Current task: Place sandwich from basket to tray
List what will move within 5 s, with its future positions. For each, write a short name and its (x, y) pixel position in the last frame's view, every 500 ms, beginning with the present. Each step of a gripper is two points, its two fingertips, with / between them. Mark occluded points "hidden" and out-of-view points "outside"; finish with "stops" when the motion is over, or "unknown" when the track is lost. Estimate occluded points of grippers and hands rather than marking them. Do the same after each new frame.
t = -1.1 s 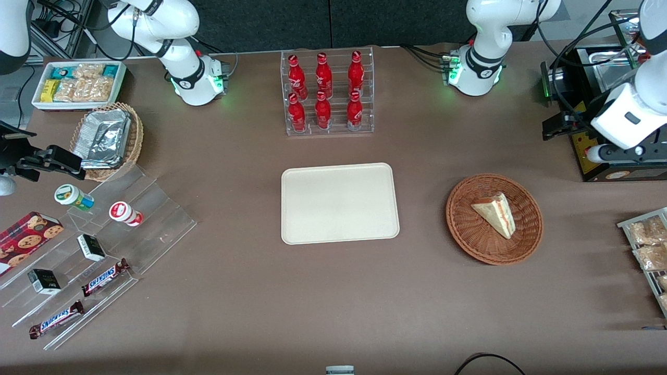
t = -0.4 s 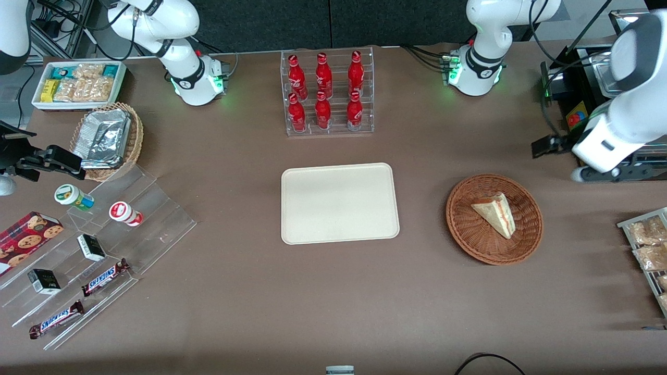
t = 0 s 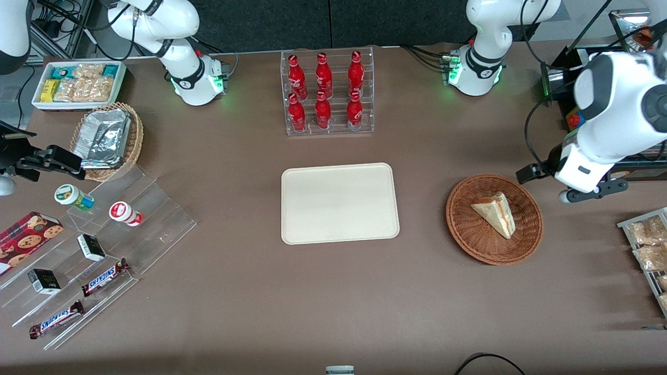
triangular sandwich: (496, 214) (496, 214) (496, 214) (496, 214) (496, 214) (488, 213) (440, 214) (376, 215) (344, 211) stops
gripper: (521, 181)/(554, 172) (507, 201)/(533, 188) (495, 208)/(517, 193) (485, 212)/(504, 197) (491, 204)/(498, 199) (488, 200)/(493, 197) (433, 194)/(438, 192) (371, 197)/(376, 197) (343, 195)/(348, 195) (342, 194)/(347, 194) (333, 193)/(353, 194)

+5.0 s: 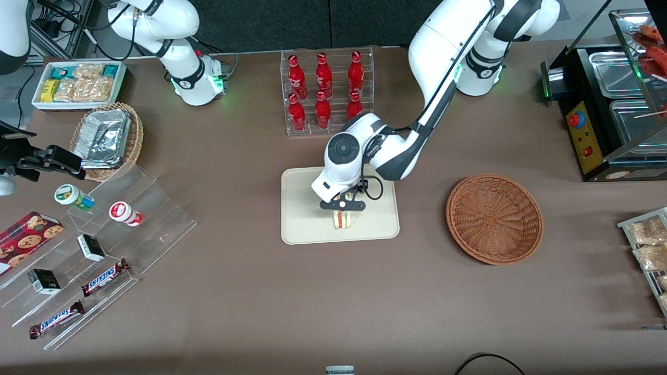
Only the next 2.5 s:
gripper: (334, 193)/(352, 194) (329, 205)/(358, 205) (359, 215)/(390, 219) (405, 223)/(439, 223) (470, 223)/(505, 221) (509, 190)/(547, 187)

